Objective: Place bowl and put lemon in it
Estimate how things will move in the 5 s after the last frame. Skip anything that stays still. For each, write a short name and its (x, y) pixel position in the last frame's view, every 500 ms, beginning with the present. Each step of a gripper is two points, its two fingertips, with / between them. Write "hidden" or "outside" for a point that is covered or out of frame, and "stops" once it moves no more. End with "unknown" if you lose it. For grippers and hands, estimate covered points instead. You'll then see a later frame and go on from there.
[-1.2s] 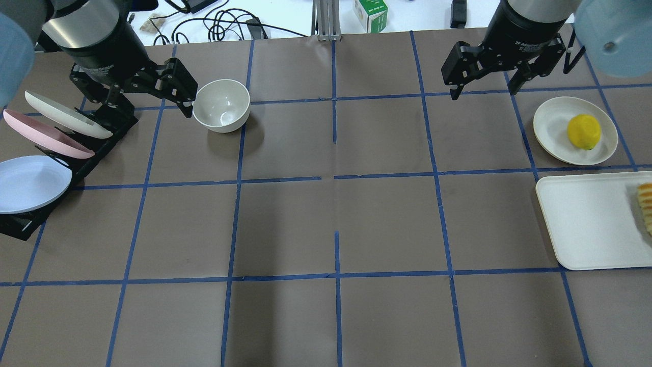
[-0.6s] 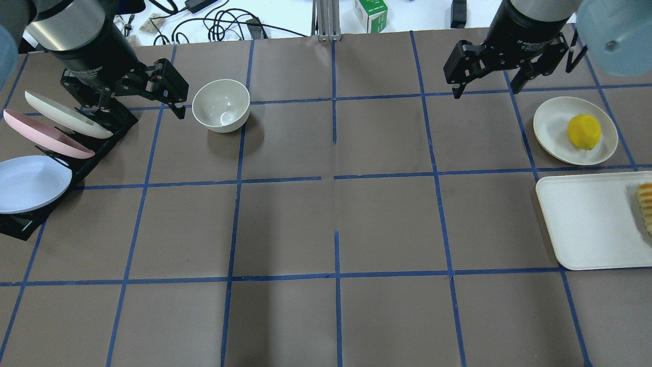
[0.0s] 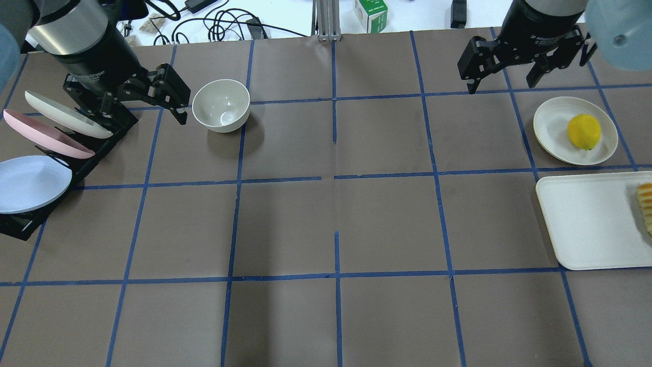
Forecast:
white bowl: (221, 106) (221, 106) (221, 106) (221, 106) (221, 106) (228, 104) (295, 137) (326, 156) stops
yellow lemon: (584, 131) (584, 131) (584, 131) (584, 131) (584, 131) (583, 120) (544, 103) (506, 98) (452, 103) (397, 121) (346, 148)
robot's left gripper: (135, 127)/(186, 123) (161, 97)/(201, 96) (168, 94)/(200, 93) (185, 114)/(213, 112) (199, 116)/(208, 115) (216, 112)/(216, 112) (286, 145)/(286, 145) (300, 169)/(300, 169) (301, 164)/(301, 164) (273, 145)/(296, 140) (219, 134)/(260, 136)
robot's right gripper: (498, 86)/(553, 79) (567, 88)/(614, 78) (575, 116)/(612, 109) (568, 132)/(602, 127) (569, 134)/(592, 131) (563, 112)/(586, 110) (523, 100)/(548, 99) (472, 101)/(497, 100) (413, 108)/(439, 109) (380, 121)/(406, 123) (335, 148)/(360, 148)

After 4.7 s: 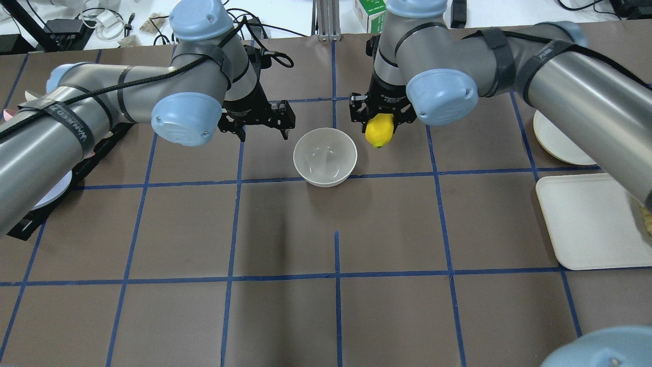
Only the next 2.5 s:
yellow lemon: (379, 129) (333, 156) (322, 166) stops
robot's left gripper: (249, 139)/(286, 137) (200, 131)/(244, 134) (168, 128)/(214, 126) (162, 127)/(209, 123) (149, 120)/(198, 116) (149, 120)/(199, 117)
robot's right gripper: (366, 130)/(392, 131) (318, 155)/(342, 156) (310, 163)/(336, 164) (323, 143)/(361, 145) (395, 116)/(443, 116) (430, 114)/(482, 115)

